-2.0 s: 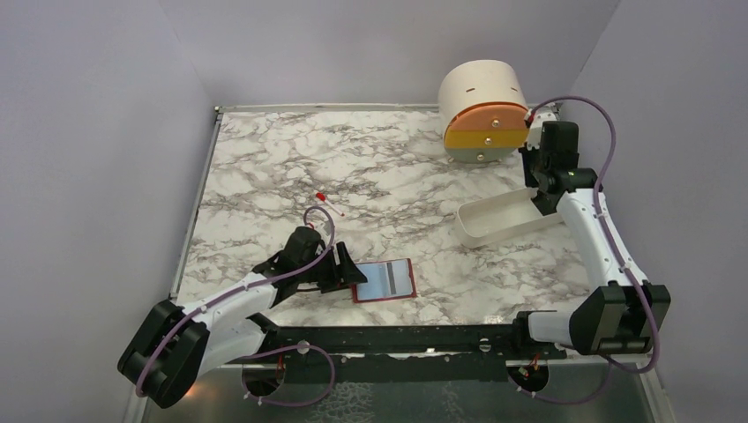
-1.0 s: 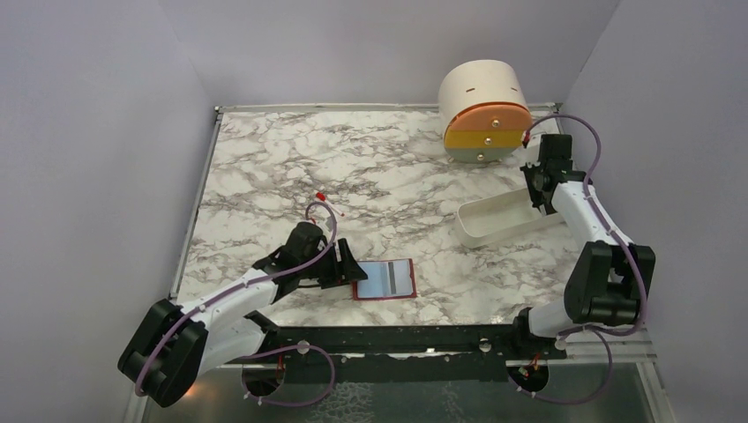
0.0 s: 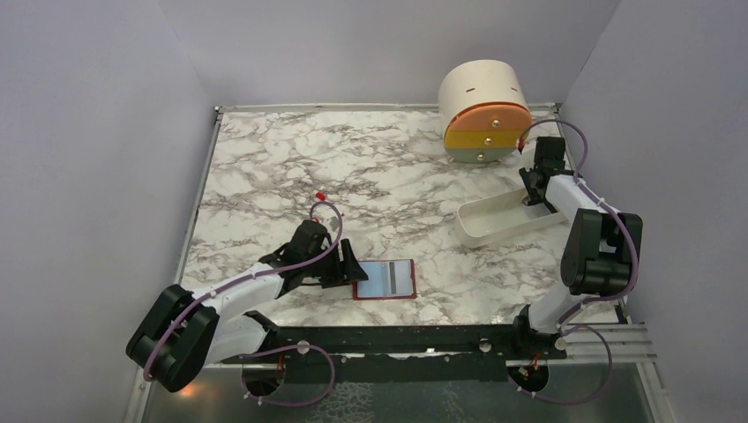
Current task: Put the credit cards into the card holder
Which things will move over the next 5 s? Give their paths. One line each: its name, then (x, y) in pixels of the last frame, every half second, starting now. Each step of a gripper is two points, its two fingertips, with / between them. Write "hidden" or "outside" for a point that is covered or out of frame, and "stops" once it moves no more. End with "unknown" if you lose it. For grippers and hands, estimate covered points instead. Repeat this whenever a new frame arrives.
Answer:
robot's right gripper: (541, 198)/(553, 194) (540, 200)/(554, 195) (550, 194)/(552, 193) (552, 188)/(554, 188) (553, 175)/(554, 174) (546, 184)/(547, 184) stops

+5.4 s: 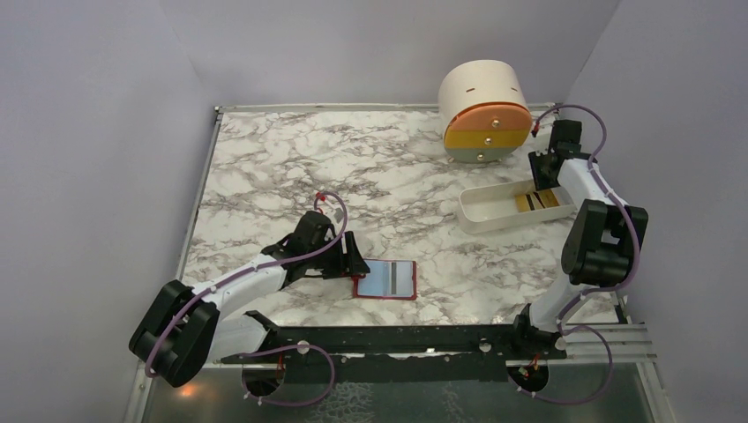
robot's left gripper: (352, 272)/(369, 269) (353, 272)/(369, 269) (354, 272)/(370, 269) (354, 271)/(371, 268) (354, 271)/(371, 268) (353, 271)/(369, 268) (350, 272)/(367, 270) (349, 274)/(366, 271) (349, 274)/(366, 271) (350, 271)/(366, 269) (359, 251)/(374, 248)
robot's right gripper: (541, 187)/(552, 185) (546, 194)/(559, 190) (554, 191)/(560, 189) (557, 190)/(558, 189) (555, 178)/(557, 178) (552, 167)/(554, 167) (537, 181)/(538, 181) (532, 188)/(533, 188) (532, 189)/(534, 188) (533, 181)/(535, 180) (530, 182)/(531, 182)

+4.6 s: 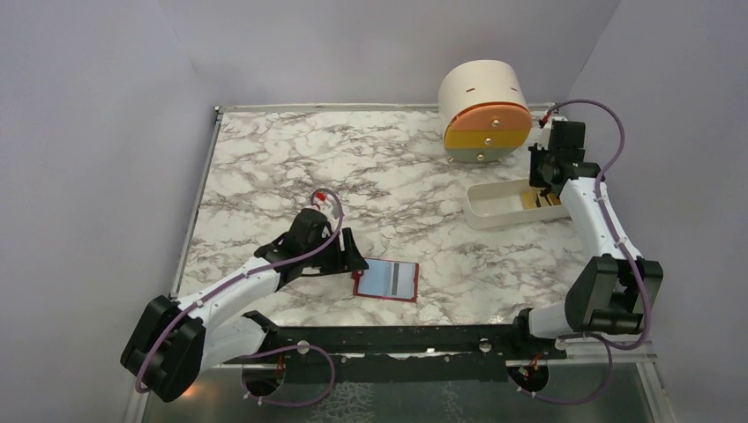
gold credit card: (532, 199) (519, 202) (511, 201) (506, 199) (503, 190) (486, 196) (441, 242) (406, 272) (394, 273) stops
robot's left gripper: (351, 268)/(367, 265) (361, 250)/(375, 246) (363, 248)/(377, 245) (364, 246)/(378, 243) (365, 244)/(380, 241) (354, 252)/(370, 250) (344, 274)/(361, 270) (344, 281)/(360, 278) (347, 280)/(361, 277) (349, 278)/(364, 274) (351, 275)/(366, 272)
robot's right gripper: (535, 178)/(537, 178) (523, 188)/(524, 188) (514, 190)/(515, 190) (509, 188)/(510, 189) (511, 177)/(512, 177) (491, 184)/(492, 184) (445, 229)/(446, 230) (408, 259)/(409, 259) (396, 260)/(397, 260) (400, 259)/(401, 259) (402, 261)/(403, 261)

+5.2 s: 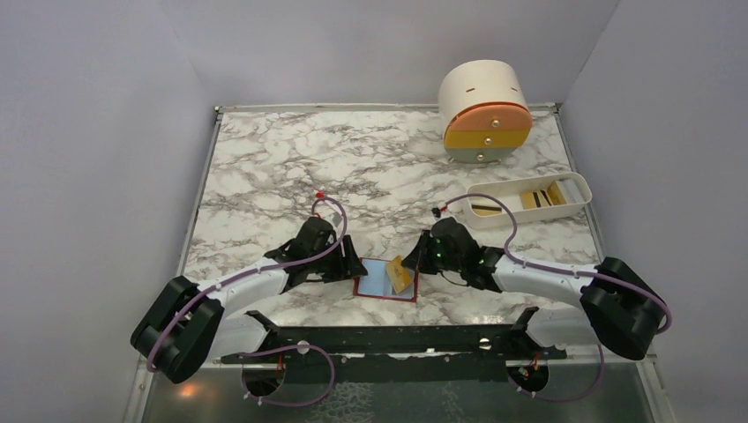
gold credit card: (400, 275) (396, 276) (390, 276) (391, 275) (391, 275) (386, 278) (380, 283) stops
robot's right gripper: (403, 262)/(404, 262) (401, 264)/(402, 264) (396, 264)/(397, 264) (401, 260)/(403, 261) (394, 262)/(395, 263) (385, 269)/(392, 269) (381, 275)/(385, 275) (378, 274)/(387, 275) (375, 275)/(380, 276) stops

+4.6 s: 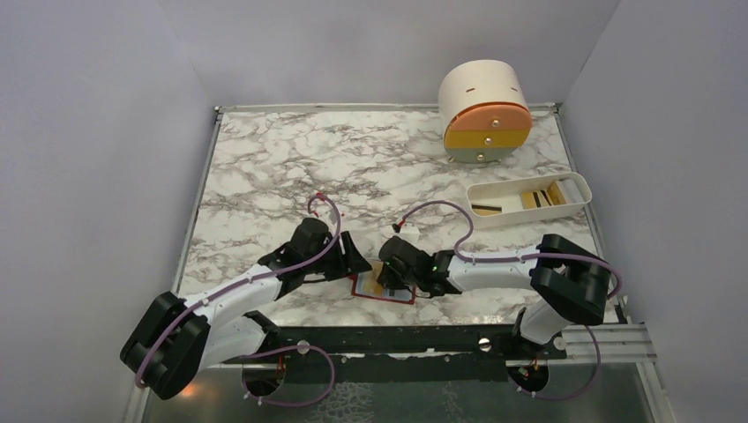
gold credit card: (379, 279) (379, 280) (380, 280) hidden hidden (395, 282) stops
robot's left gripper: (357, 270)/(371, 266) (361, 269)/(374, 265) (365, 271)/(374, 268) (367, 270)/(375, 268) (383, 274)/(392, 271) (392, 280)/(404, 278) (376, 261)/(402, 264) (359, 252)/(388, 260) (350, 249)/(380, 260) (346, 246)/(376, 259) (345, 245)/(375, 257)
robot's right gripper: (379, 279)/(383, 279) (379, 279)/(383, 279) (379, 279)/(383, 279) (378, 276)/(389, 276) (395, 232)/(414, 230) (453, 178)/(475, 177) (518, 165)/(541, 166) (543, 185)/(566, 181) (546, 189)/(565, 184) (555, 189)/(569, 185) (559, 189)/(566, 187)

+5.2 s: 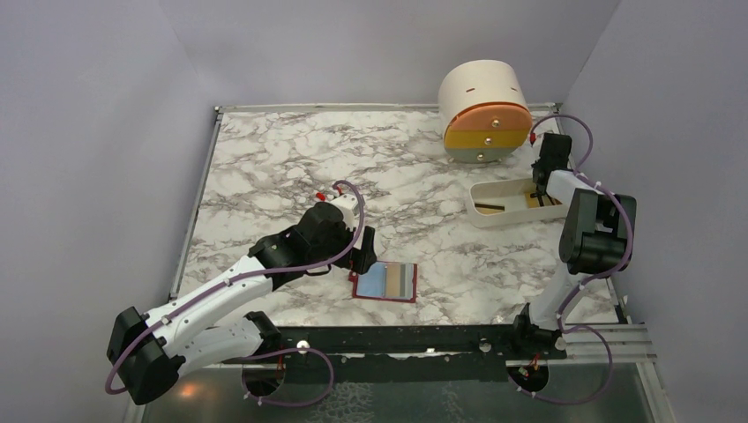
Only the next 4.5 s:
gold credit card: (534, 199) hidden hidden hidden (412, 243) (395, 276) stops
robot's left gripper: (344, 244)/(374, 257) (342, 243)/(373, 255) (341, 243)/(370, 253) (342, 264)/(365, 267) (343, 279)/(359, 278) (353, 279)/(356, 279) stops
robot's right gripper: (562, 188)/(567, 186) (564, 187)/(565, 186) (548, 175)/(549, 175) (469, 177)/(471, 177) (404, 249)/(405, 248) (399, 268)/(400, 268) stops

